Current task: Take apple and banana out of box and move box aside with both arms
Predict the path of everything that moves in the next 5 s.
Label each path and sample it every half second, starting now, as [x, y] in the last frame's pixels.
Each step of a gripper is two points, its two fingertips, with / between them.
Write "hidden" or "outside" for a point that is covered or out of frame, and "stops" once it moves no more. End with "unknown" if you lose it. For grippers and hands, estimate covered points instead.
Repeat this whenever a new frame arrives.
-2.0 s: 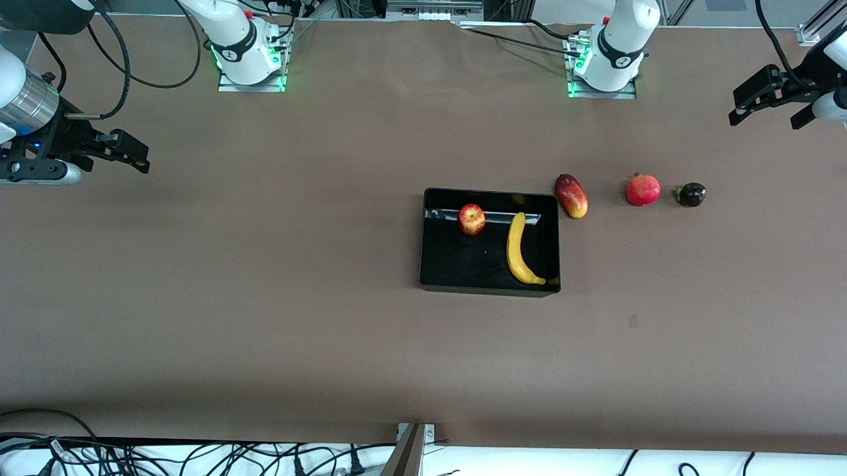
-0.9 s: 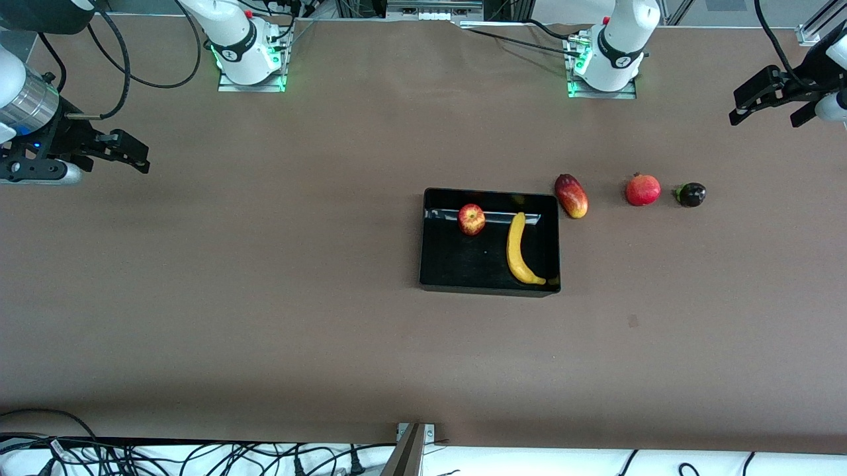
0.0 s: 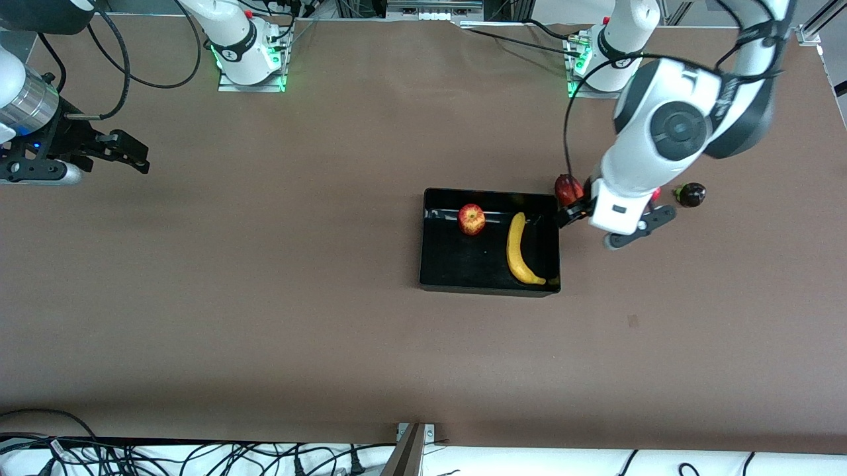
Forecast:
red-yellow apple: [471, 218] [471, 218] [471, 218] [471, 218] hidden hidden [642, 270] [644, 277] stops
robot's left gripper: [561, 223]/[597, 203] [501, 234]/[532, 214] [465, 228]/[494, 211] [458, 232]/[485, 214] [458, 228]/[477, 216] [490, 225]/[511, 211] [599, 255]/[624, 247] [633, 288]/[657, 282] [630, 285]/[663, 278] [611, 261]/[651, 250] [530, 238]/[569, 230]

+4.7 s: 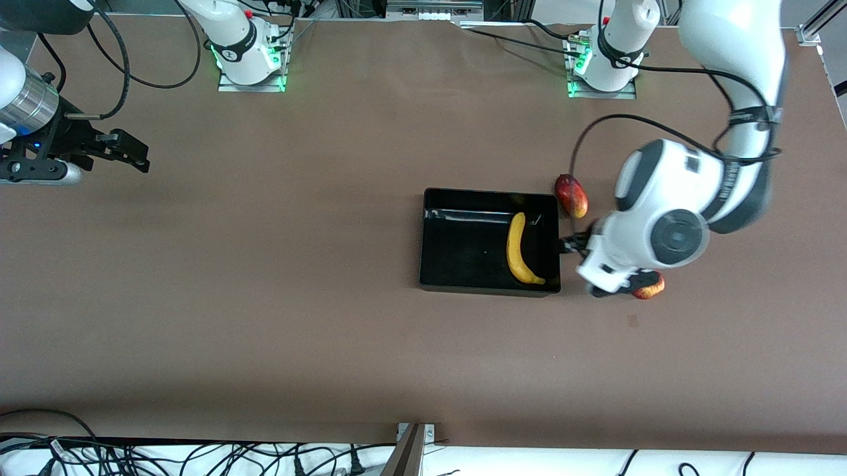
yellow banana: [520, 251] [520, 251] [520, 251] [520, 251] [520, 250] [524, 242] [585, 234] [646, 226] [687, 253] [727, 282] [703, 290]
robot's left gripper: [563, 243]/[603, 234] [512, 247]/[549, 237] [497, 251]/[530, 240] [496, 253]/[527, 241] [500, 252]/[518, 245] [503, 246]/[514, 242] [520, 224]/[533, 220] [622, 224]/[638, 224] [709, 254]/[725, 256] [712, 279]/[726, 281] [684, 289]/[698, 290]
robot's right gripper: [93, 166]/[144, 168] [93, 166]/[144, 168] [93, 166]/[144, 168] [93, 166]/[144, 168] [93, 166]/[144, 168] [93, 166]/[144, 168] [93, 166]/[144, 168] [93, 166]/[144, 168] [93, 166]/[145, 168] [93, 166]/[145, 168] [124, 176]/[172, 175]

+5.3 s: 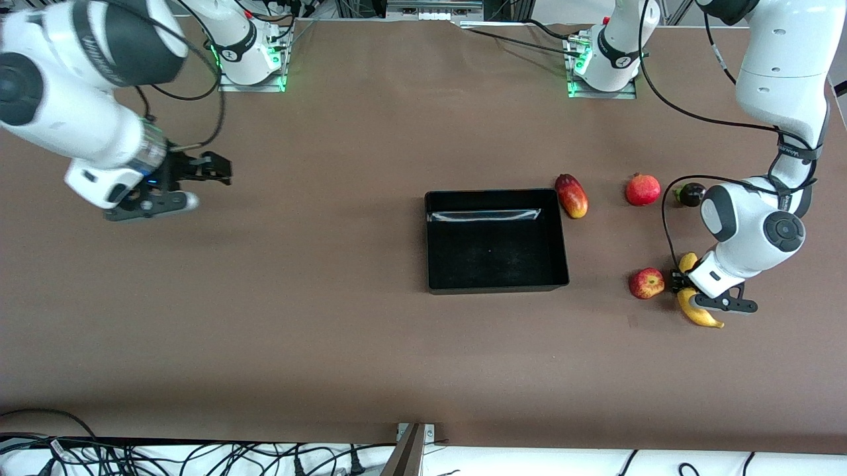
black rectangular box: [496, 241] [496, 241] [496, 241] [496, 241] [496, 241] [480, 243] [352, 268] [261, 275] [242, 268] stops
robot's left gripper: [676, 290]/[689, 292] [668, 285]/[701, 289] [699, 239]/[741, 247] [707, 186]/[756, 195] [696, 167]/[749, 173] [705, 152]/[758, 157] [707, 145]/[760, 149] [704, 146]/[757, 149] stops
robot's right gripper: [176, 188]/[222, 180] [276, 213]/[318, 199] [376, 217]/[414, 210] [413, 216]/[448, 208] [418, 226]/[436, 221] [415, 233]/[417, 232] [277, 260]/[279, 259] [166, 263]/[168, 263] [177, 253]/[179, 253] [156, 253]/[182, 250] [111, 243]/[155, 237]

